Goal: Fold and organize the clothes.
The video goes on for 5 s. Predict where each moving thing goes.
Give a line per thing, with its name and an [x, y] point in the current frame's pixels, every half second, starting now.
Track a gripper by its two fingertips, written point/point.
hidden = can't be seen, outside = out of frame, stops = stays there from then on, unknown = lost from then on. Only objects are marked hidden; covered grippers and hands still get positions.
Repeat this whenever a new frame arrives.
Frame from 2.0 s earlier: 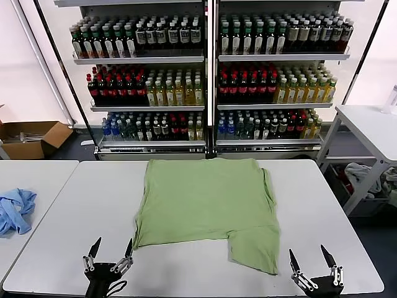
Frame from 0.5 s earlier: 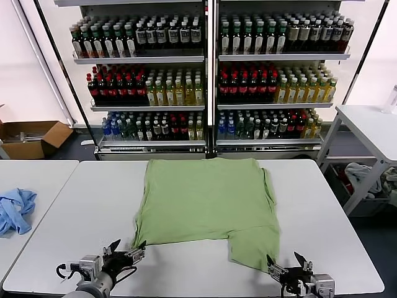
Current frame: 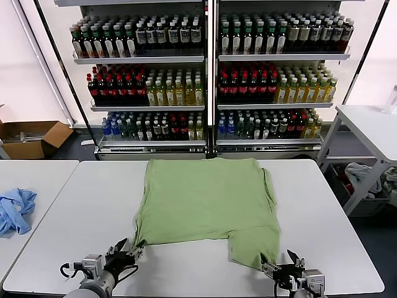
green polo shirt: [209, 205] [209, 205] [209, 205] [209, 199] [208, 191] [207, 185] stops
robot's left gripper: [127, 242]/[144, 242] [134, 244]/[142, 244] [139, 243]/[140, 243] [131, 229]/[133, 229] [134, 204]/[136, 204] [136, 185]/[137, 185] [135, 186]/[136, 186] [134, 182]/[141, 182] [122, 178]/[143, 179] [127, 199]/[149, 201] [126, 203]/[148, 203]
robot's right gripper: [285, 254]/[260, 256] [273, 255]/[261, 256] [269, 254]/[267, 254] [280, 232]/[278, 233] [279, 203]/[278, 204] [269, 189]/[268, 189] [262, 181]/[260, 181] [264, 177]/[255, 180] [275, 177]/[253, 181] [276, 200]/[255, 203] [272, 203]/[253, 204]

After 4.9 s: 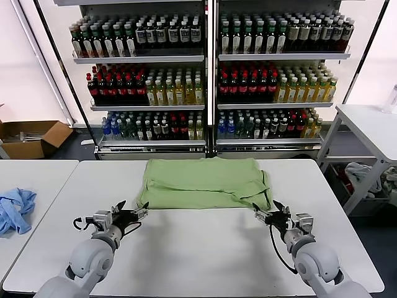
green polo shirt: [204, 184] [204, 184] [204, 184] [203, 186] [204, 201] [205, 219] [204, 227] [201, 233] stops
robot's left gripper: [126, 202]/[148, 203] [131, 203]/[147, 203] [138, 204]/[144, 204] [138, 205]/[139, 205] [131, 209]/[132, 209] [125, 239]/[127, 240] [112, 266]/[114, 266] [98, 260]/[118, 259] [118, 210]/[146, 213] [126, 192]/[149, 197] [122, 197]/[144, 201]
robot's right gripper: [273, 203]/[253, 204] [268, 202]/[252, 203] [262, 205]/[257, 205] [266, 206]/[265, 206] [271, 215]/[269, 216] [279, 250]/[277, 251] [280, 261]/[278, 262] [292, 249]/[274, 255] [294, 197]/[271, 202] [266, 164]/[247, 169] [254, 166]/[236, 172]

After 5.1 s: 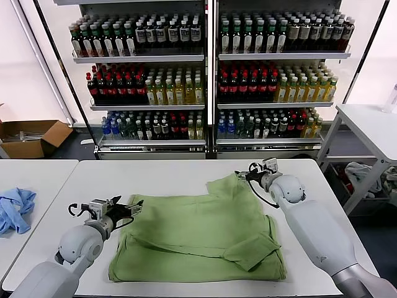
green polo shirt: [200, 236] [200, 236] [200, 236] [200, 235] [199, 233] [199, 238] [198, 246] [199, 249] [200, 250] stops
robot's left gripper: [121, 198]/[143, 201] [123, 199]/[144, 201] [125, 201]/[144, 203] [133, 202]/[140, 203] [134, 191]/[135, 191] [128, 202]/[129, 202] [127, 224]/[129, 224] [124, 231]/[126, 232] [123, 236]/[124, 237] [117, 237]/[127, 239] [104, 228]/[129, 234]
robot's right gripper: [253, 167]/[235, 173] [247, 173]/[230, 179] [242, 177]/[228, 182] [237, 180]/[233, 182] [241, 169]/[240, 170] [250, 190]/[249, 191] [251, 219]/[249, 220] [264, 229]/[263, 230] [271, 228]/[269, 229] [277, 238]/[274, 240] [297, 234]/[278, 239]

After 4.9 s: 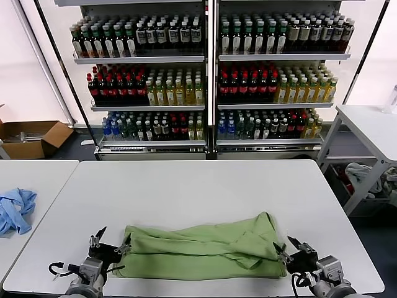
green polo shirt: [202, 251] [202, 251] [202, 251] [202, 251] [203, 251] [183, 246] [145, 238] [126, 234] [143, 234] [150, 235] [151, 236]
robot's left gripper: [106, 229]/[129, 235] [100, 224]/[128, 228] [107, 242]/[134, 241] [117, 248]/[143, 245] [128, 246]/[144, 244] [126, 235]/[128, 235] [67, 214]/[69, 214] [83, 203]/[85, 203] [141, 207]/[143, 207] [165, 218]/[166, 218] [175, 218]/[182, 221]
robot's right gripper: [290, 238]/[275, 243] [321, 219]/[292, 220] [340, 214]/[309, 212] [355, 215]/[323, 211] [358, 215]/[326, 210] [356, 211]/[324, 206] [353, 207]/[322, 202] [352, 206]/[320, 202] [350, 207]/[318, 202] [346, 206]/[315, 201] [346, 206]/[315, 201]

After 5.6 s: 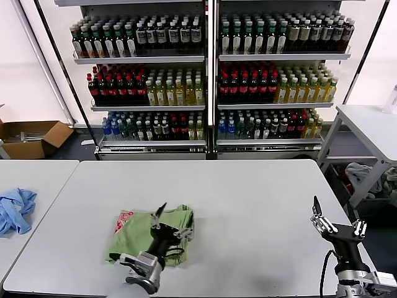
green polo shirt: [153, 237] [153, 237] [153, 237] [153, 237] [154, 237] [155, 236] [139, 229] [92, 209] [91, 217] [127, 220] [141, 222]
robot's left gripper: [170, 206]/[195, 216] [117, 212]/[143, 215] [99, 227]/[124, 226] [106, 235]/[130, 233] [114, 233]/[131, 231] [122, 231]/[127, 230] [115, 222]/[117, 222] [61, 183]/[63, 183] [102, 204]/[104, 204] [156, 220]/[158, 220] [170, 199]/[184, 204]
robot's right gripper: [347, 203]/[315, 198] [348, 204]/[316, 199] [348, 205]/[316, 200] [347, 206]/[315, 201] [346, 206]/[315, 201] [346, 205]/[315, 200] [345, 203]/[313, 198] [339, 200]/[309, 196] [342, 200]/[311, 196] [339, 201]/[308, 197] [327, 199]/[297, 196]

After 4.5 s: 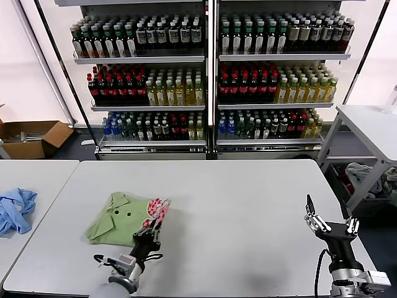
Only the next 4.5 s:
green polo shirt: [127, 220] [141, 222] [141, 222] [141, 222] [141, 221] [147, 220] [164, 219] [181, 217] [184, 217] [184, 217]
robot's left gripper: [156, 220]/[158, 220] [170, 199]/[184, 204] [148, 190]/[175, 199] [136, 194]/[164, 202] [134, 198]/[162, 205] [135, 199]/[163, 206] [133, 197]/[161, 204] [132, 197]/[161, 203] [130, 199]/[158, 205] [114, 205]/[142, 210]
robot's right gripper: [339, 201]/[308, 197] [327, 199]/[297, 196] [267, 202]/[243, 201] [208, 217]/[186, 220] [192, 218]/[175, 221] [179, 219]/[175, 220] [190, 216]/[188, 216] [224, 205]/[218, 206] [269, 193]/[250, 196] [334, 213]/[303, 212]

